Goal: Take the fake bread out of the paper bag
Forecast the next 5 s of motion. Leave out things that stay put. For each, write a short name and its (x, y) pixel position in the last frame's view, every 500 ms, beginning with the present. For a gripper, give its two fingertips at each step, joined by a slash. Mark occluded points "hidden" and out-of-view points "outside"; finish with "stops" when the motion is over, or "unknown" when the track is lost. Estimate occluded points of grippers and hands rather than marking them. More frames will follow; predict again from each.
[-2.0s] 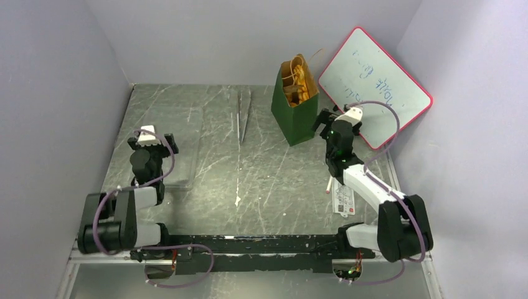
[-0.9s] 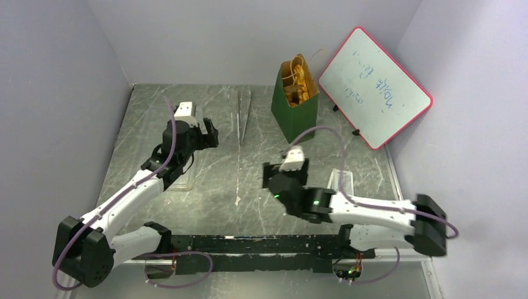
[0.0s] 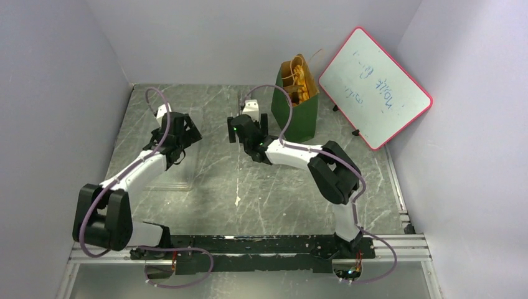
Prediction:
clear plastic tray: (171, 149) (171, 149) (171, 149) (171, 149) (173, 150) (178, 152) (183, 154) (206, 156) (231, 150) (250, 151) (259, 152)
metal tongs with white handle: (243, 117) (243, 117) (243, 117) (243, 117) (243, 119) (243, 118) (247, 109) (258, 80) (288, 60) (323, 55) (341, 62)
robot's left gripper: (178, 142)/(197, 133) (184, 146)/(202, 138) (187, 153)/(204, 145) (193, 149)/(205, 144) (201, 148)/(205, 147) (209, 152)/(212, 151) (212, 153)/(215, 152) (234, 150)/(237, 149) (260, 147)/(264, 147) (279, 147)/(282, 146) (283, 148)/(299, 144)
robot's right gripper: (235, 131)/(257, 129) (233, 130)/(254, 127) (234, 126)/(254, 123) (239, 128)/(250, 126) (243, 131)/(249, 130) (245, 136)/(250, 135) (247, 123)/(252, 122) (258, 97)/(264, 96) (286, 78)/(292, 78) (318, 73)/(325, 74) (333, 79)/(340, 81)

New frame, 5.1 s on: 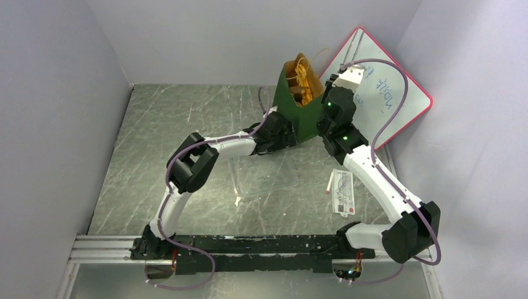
metal tongs with white handle: (345, 65) (347, 70) (350, 73) (353, 75) (355, 76) (353, 77) stops
robot's left gripper: (282, 148)/(300, 144) (270, 135)/(290, 133) (269, 102)/(291, 99) (271, 91)/(290, 83) (274, 92)/(293, 85) (275, 94)/(294, 86) (274, 94)/(292, 87) (278, 86)/(297, 80) (278, 93)/(297, 89) (284, 96)/(284, 96) (287, 85)/(287, 85)
robot's right gripper: (336, 83)/(343, 85) (338, 90)/(344, 92) (340, 93)/(346, 95) (344, 93)/(351, 96) (344, 94)/(350, 96) (342, 94)/(348, 96) stops

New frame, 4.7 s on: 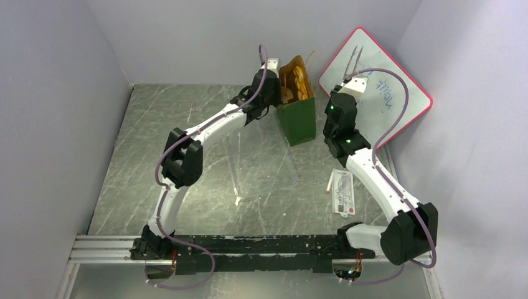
green paper bag: (295, 101) (294, 91) (268, 72) (224, 85) (205, 111) (199, 113) (200, 113) (204, 116) (205, 122) (202, 127) (202, 128)
metal tongs with white handle: (348, 78) (352, 78) (352, 77) (330, 76) (290, 90) (262, 114) (252, 131) (249, 137) (244, 152) (240, 161) (238, 162)
long braided fake bread: (301, 86) (305, 92) (272, 82) (241, 87) (223, 107) (216, 108) (216, 110) (219, 118) (221, 127) (220, 132) (220, 134)
robot's left gripper: (284, 94)/(284, 94) (288, 74)/(288, 74) (269, 38)/(269, 38) (224, 51)/(224, 51) (197, 76)/(197, 76) (190, 93)/(190, 93) (194, 94)/(194, 94) (206, 98)/(206, 98) (212, 102)/(212, 102) (211, 107)/(211, 107) (212, 108)/(212, 108)
robot's right gripper: (338, 96)/(344, 98) (341, 95)/(348, 98) (345, 95)/(351, 97) (325, 95)/(331, 97) (289, 109)/(296, 109) (263, 134)/(269, 133) (259, 153)/(265, 152) (259, 154)/(265, 153) (249, 170)/(255, 169) (242, 170)/(247, 171) (238, 169)/(242, 171)

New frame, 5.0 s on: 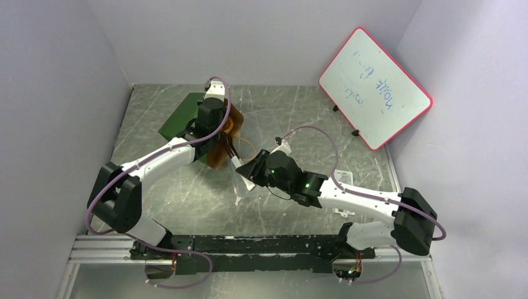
green paper bag: (202, 128) (202, 128) (202, 129) (202, 130) (203, 131) (201, 132) (201, 133) (194, 134) (188, 134) (183, 135) (179, 137)
metal tongs with white handle: (238, 162) (238, 162) (236, 159) (235, 152) (235, 150) (233, 150) (233, 153) (245, 153) (260, 144) (274, 134) (277, 130)
long braided fake bread: (219, 134) (219, 134) (220, 135) (220, 136) (220, 137) (219, 138) (217, 139) (225, 136) (237, 124) (253, 111) (258, 111)
robot's left gripper: (212, 108)/(212, 108) (212, 108)/(212, 108) (213, 110)/(213, 110) (214, 110)/(214, 110) (215, 111)/(215, 111) (215, 112)/(215, 112) (215, 113)/(215, 113) (205, 111)/(205, 111) (203, 113)/(203, 113) (195, 113)/(195, 113) (191, 114)/(191, 114)
robot's right gripper: (238, 169)/(242, 171) (239, 170)/(244, 173) (238, 168)/(244, 171) (237, 160)/(243, 163) (238, 158)/(243, 160) (236, 158)/(243, 162) (239, 163)/(241, 164) (251, 160)/(253, 162) (264, 151)/(266, 153) (279, 143)/(281, 146) (281, 140)/(283, 143)

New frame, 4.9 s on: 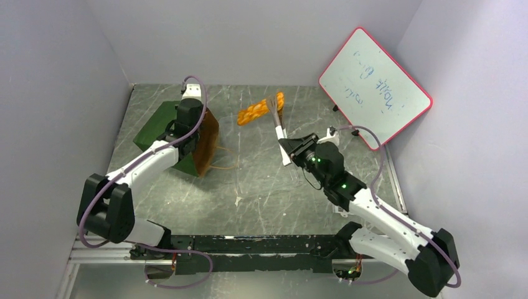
metal tongs with white handle: (279, 130) (274, 132) (272, 134) (271, 134) (272, 135) (275, 135) (279, 137) (283, 142) (281, 142) (270, 142) (249, 154)
long braided fake bread: (261, 109) (252, 117) (248, 121) (248, 124) stops
robot's right gripper: (282, 140)/(284, 143) (275, 142)/(276, 145) (276, 141)/(277, 144) (275, 144)/(277, 146) (275, 142)/(278, 148) (280, 138)/(282, 144) (283, 142)/(286, 148) (286, 146)/(289, 152) (290, 147)/(293, 153) (273, 147)/(277, 151) (257, 161)/(261, 164)

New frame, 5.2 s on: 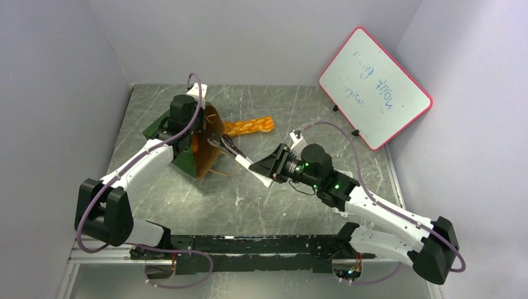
metal tongs with white handle: (242, 160) (232, 166) (224, 164) (218, 163) (214, 162) (211, 160) (207, 159) (207, 159) (207, 159) (213, 164) (219, 168)
robot's right gripper: (250, 167)/(255, 169) (237, 170)/(242, 174) (229, 169)/(233, 174) (224, 166)/(228, 172) (218, 165)/(222, 171) (213, 162)/(217, 168) (213, 163)/(217, 168) (214, 162)/(218, 168) (214, 165)/(215, 167) (220, 169)/(222, 171) (231, 173)/(234, 176)

